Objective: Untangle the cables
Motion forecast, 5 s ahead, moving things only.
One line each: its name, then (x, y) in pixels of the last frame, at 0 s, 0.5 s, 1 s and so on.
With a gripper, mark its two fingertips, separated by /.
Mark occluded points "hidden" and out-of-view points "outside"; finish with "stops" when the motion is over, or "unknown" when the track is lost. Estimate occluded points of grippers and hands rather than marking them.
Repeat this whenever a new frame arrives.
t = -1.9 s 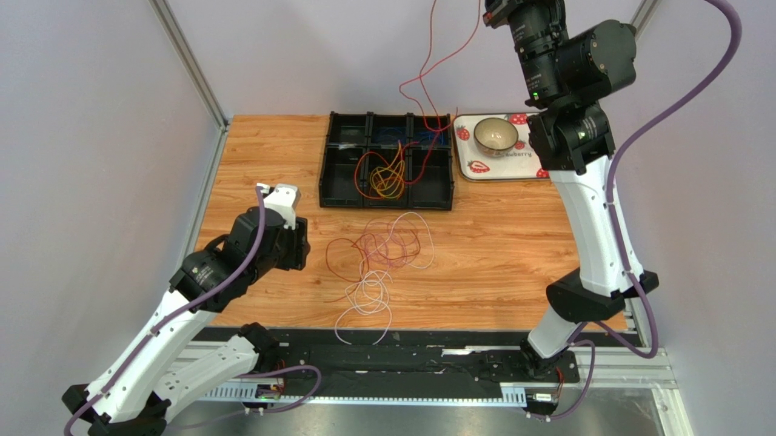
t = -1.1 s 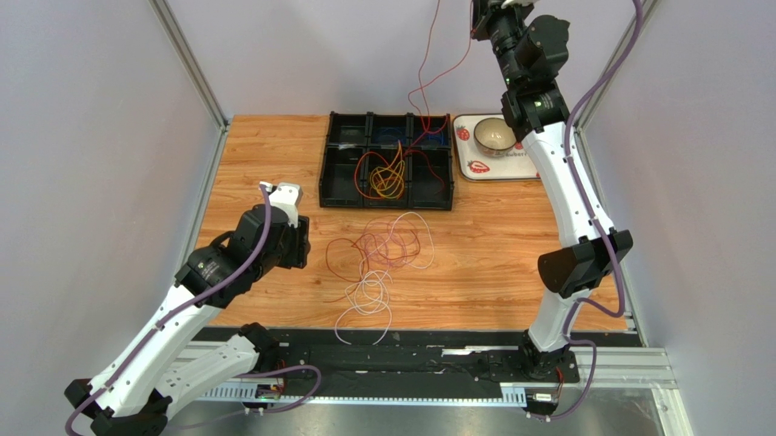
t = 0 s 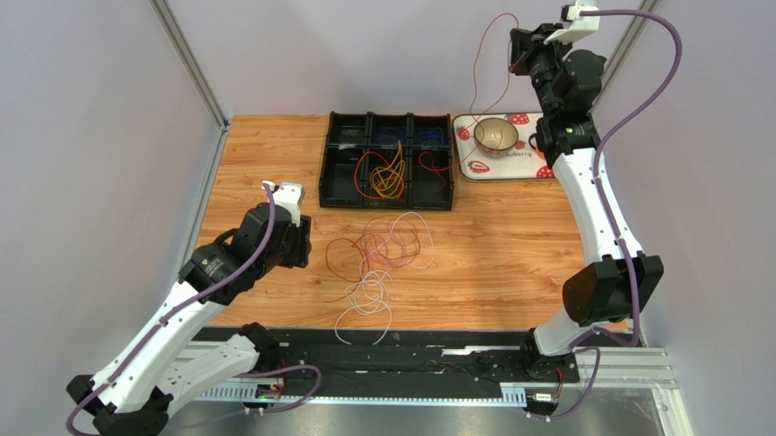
red cable: (473, 105) (455, 117) (443, 128) (427, 139) (434, 144) (431, 157) (432, 167) (429, 172) stops
right gripper: (509, 67)/(512, 70) (485, 40)/(486, 44) (460, 60)/(461, 64) (433, 78)/(434, 82) (457, 87)/(458, 91) (454, 129)/(456, 132) (451, 155)/(455, 157) (436, 164)/(440, 167) (426, 169)/(430, 172) (428, 173)/(432, 174) (431, 174)/(436, 174)

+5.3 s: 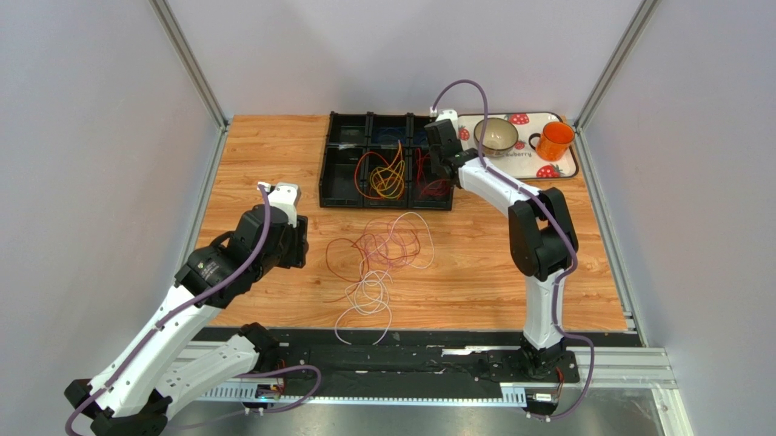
left gripper: (302, 268)/(285, 268) (302, 268)/(285, 268) (301, 268)/(284, 268) (301, 268)/(284, 268) (301, 268)/(284, 268) (303, 267)/(286, 267) (316, 262)/(299, 262) (343, 254)/(326, 254) (362, 248)/(345, 249) (365, 246)/(351, 249) (363, 247)/(355, 249)
right gripper: (433, 174)/(438, 174) (441, 168)/(447, 169) (436, 177)/(443, 178) (430, 179)/(438, 181) (432, 180)/(441, 182) (444, 190)/(456, 192) (440, 216)/(454, 218) (436, 246)/(450, 248) (439, 258)/(453, 261) stops

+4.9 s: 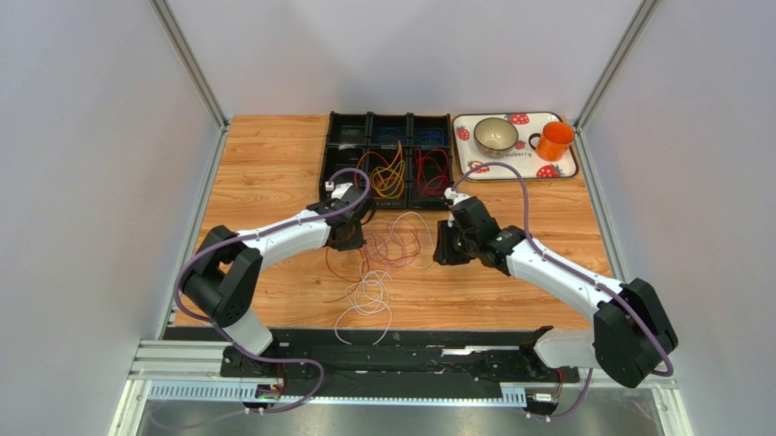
red cable: (369, 257) (369, 257) (369, 257) (368, 257) (366, 243) (373, 177) (404, 147) (437, 210) (480, 246) (488, 251) (487, 261)
left gripper: (363, 247)/(355, 249) (364, 245)/(355, 248) (368, 244)/(354, 247) (363, 248)/(358, 250) (360, 221)/(355, 223) (364, 123)/(361, 127) (391, 91)/(388, 95) (436, 176)/(432, 179) (486, 222)/(481, 224) (476, 227)/(472, 228) (468, 238)/(458, 238)
right gripper: (435, 262)/(450, 264) (435, 262)/(450, 264) (435, 263)/(450, 265) (435, 263)/(450, 265) (435, 261)/(449, 264) (437, 248)/(449, 258) (447, 229)/(458, 248) (476, 217)/(479, 239) (517, 216)/(508, 238) (516, 218)/(505, 241) (502, 212)/(489, 243)

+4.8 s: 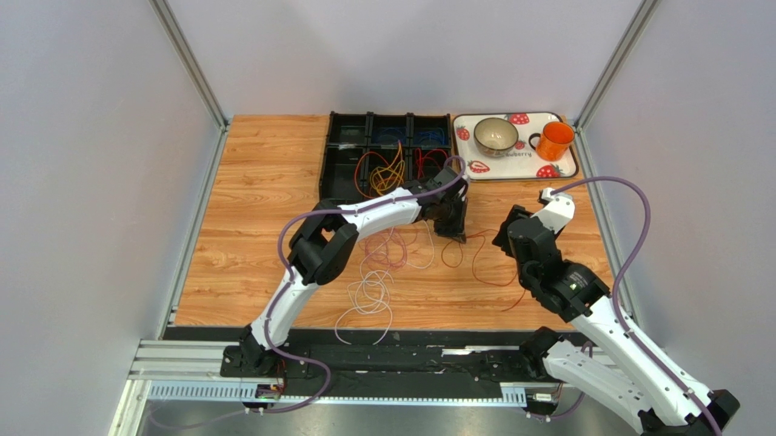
red cable: (485, 262) (489, 260) (490, 260) (490, 260) (490, 260) (492, 257) (489, 244) (464, 194) (446, 145) (444, 88) (441, 85)
left gripper: (466, 240)/(461, 241) (470, 235)/(454, 234) (407, 231)/(389, 230) (347, 262)/(330, 260) (325, 271)/(308, 270) (325, 271)/(308, 270) (323, 272)/(306, 270) (311, 274)/(294, 272) (306, 273)/(289, 272) stops
right gripper: (506, 219)/(495, 243) (497, 202)/(481, 242) (488, 201)/(477, 241) (476, 210)/(468, 244) (473, 228)/(471, 246) (474, 238)/(478, 242) (473, 219)/(476, 223) (471, 169)/(473, 174) (462, 112)/(464, 117) (459, 52)/(460, 57) (458, 44)/(460, 49)

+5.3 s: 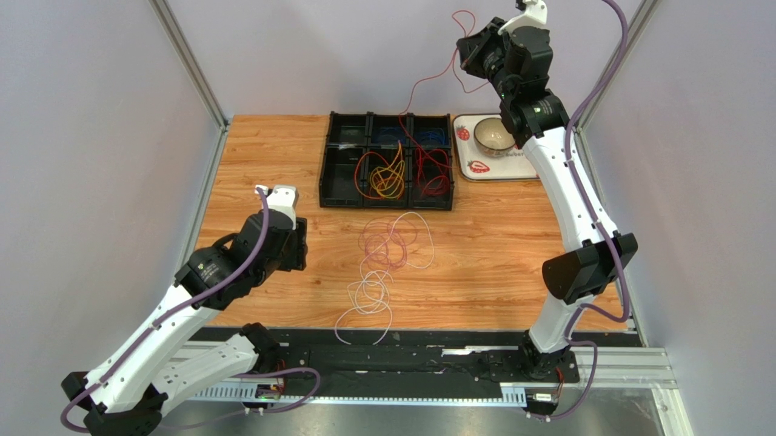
red cable: (440, 86) (439, 124) (454, 151) (454, 167) (438, 163) (423, 152) (422, 158) (423, 167) stops
right gripper: (457, 42)/(460, 47) (466, 107)/(468, 112) (485, 147)/(487, 152) (485, 164)/(487, 168) (452, 153)/(455, 157) (431, 135)/(433, 139) (444, 140)/(446, 144) (452, 158)/(455, 162) (450, 168)/(454, 172) (444, 166)/(452, 169) (431, 166)/(443, 168)

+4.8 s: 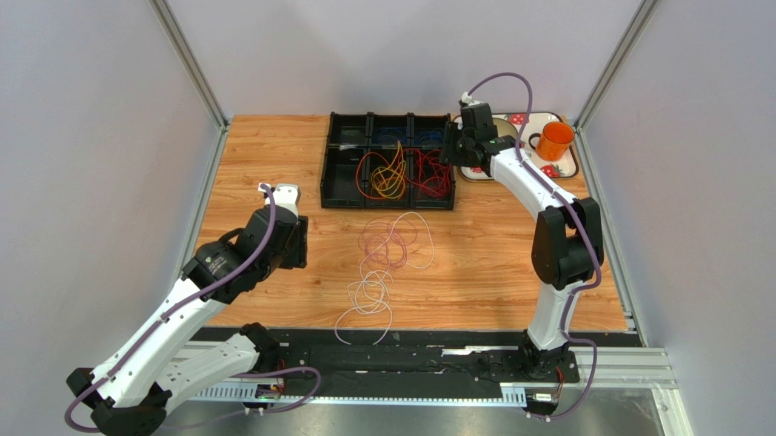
right gripper: (440, 162)/(451, 165) (410, 175)/(423, 177) (416, 182)/(427, 183) (416, 184)/(427, 185) (418, 184)/(429, 185) (419, 184)/(430, 185) (432, 183)/(443, 184) (436, 184)/(447, 185) (431, 186)/(444, 187) (428, 178)/(441, 179) (427, 172)/(441, 173)

